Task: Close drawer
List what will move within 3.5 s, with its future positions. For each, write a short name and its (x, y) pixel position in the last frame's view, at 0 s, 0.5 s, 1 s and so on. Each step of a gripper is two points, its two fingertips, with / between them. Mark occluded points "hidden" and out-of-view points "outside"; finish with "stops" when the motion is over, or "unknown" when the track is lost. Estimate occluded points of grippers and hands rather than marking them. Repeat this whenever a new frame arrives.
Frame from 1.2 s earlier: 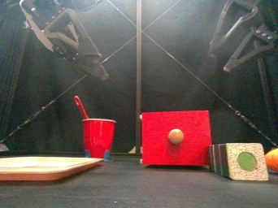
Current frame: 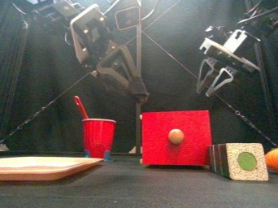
red drawer in wooden box: (176, 138) (176, 138) (176, 138) (177, 138) (178, 138) (178, 138) (181, 139) (183, 139)
left gripper: (142, 103)/(146, 97) (148, 102)/(152, 98) (159, 112)/(163, 109) (163, 121)/(167, 119) (161, 125)/(164, 123) stops
right gripper: (198, 92)/(208, 96) (199, 96)/(201, 98) (196, 98)/(198, 99) (189, 100)/(192, 101) (182, 101)/(186, 102) (183, 115)/(186, 116) (186, 122)/(189, 123) (191, 123)/(194, 124)

